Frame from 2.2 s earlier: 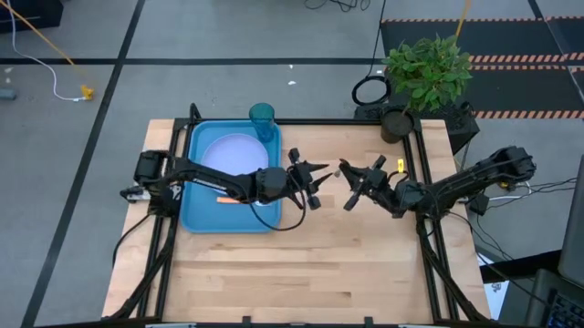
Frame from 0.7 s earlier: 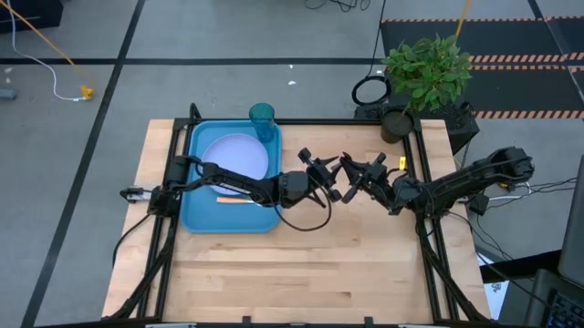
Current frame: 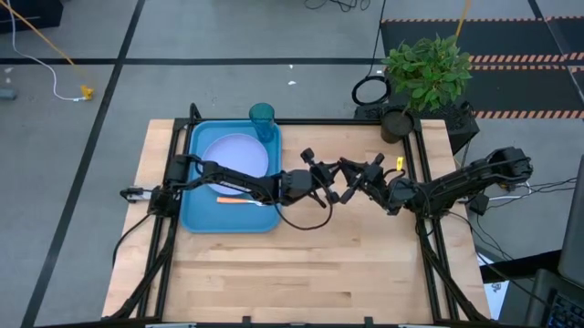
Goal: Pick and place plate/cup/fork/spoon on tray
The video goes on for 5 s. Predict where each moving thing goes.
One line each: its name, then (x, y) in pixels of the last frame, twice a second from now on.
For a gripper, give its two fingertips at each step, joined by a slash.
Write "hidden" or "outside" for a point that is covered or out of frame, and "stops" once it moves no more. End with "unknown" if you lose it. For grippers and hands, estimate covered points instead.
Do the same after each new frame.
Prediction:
spoon with teal handle: (338, 169) (335, 175) (290, 206) (248, 216) stops
robot's left gripper: (342, 163)/(343, 165) (336, 174)/(336, 176) (286, 205)/(286, 206) (239, 214)/(239, 215) (239, 214)/(239, 216) (242, 212)/(242, 215) (255, 205)/(254, 208) (262, 174)/(263, 178) (246, 180)/(246, 180) (237, 175)/(237, 175) (239, 180)/(239, 180)
robot's right gripper: (338, 161)/(340, 159) (346, 176)/(352, 166) (359, 182)/(363, 171) (359, 183)/(363, 172) (358, 184)/(362, 173) (358, 184)/(362, 173) (356, 190)/(360, 178) (358, 186)/(359, 183) (358, 189)/(358, 189) (360, 192)/(360, 192) (363, 193)/(363, 193)

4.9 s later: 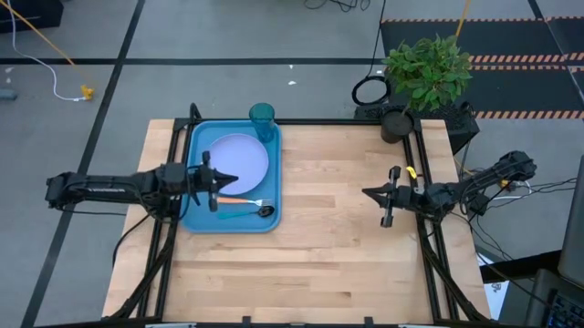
robot's left gripper: (238, 178)/(238, 178) (240, 181)/(240, 181) (240, 180)/(240, 180) (239, 178)/(240, 178) (239, 178)/(240, 178) (240, 181)/(240, 181) (240, 181)/(240, 181) (236, 180)/(236, 180) (237, 186)/(237, 186) (236, 186)/(236, 186) (229, 187)/(229, 187)

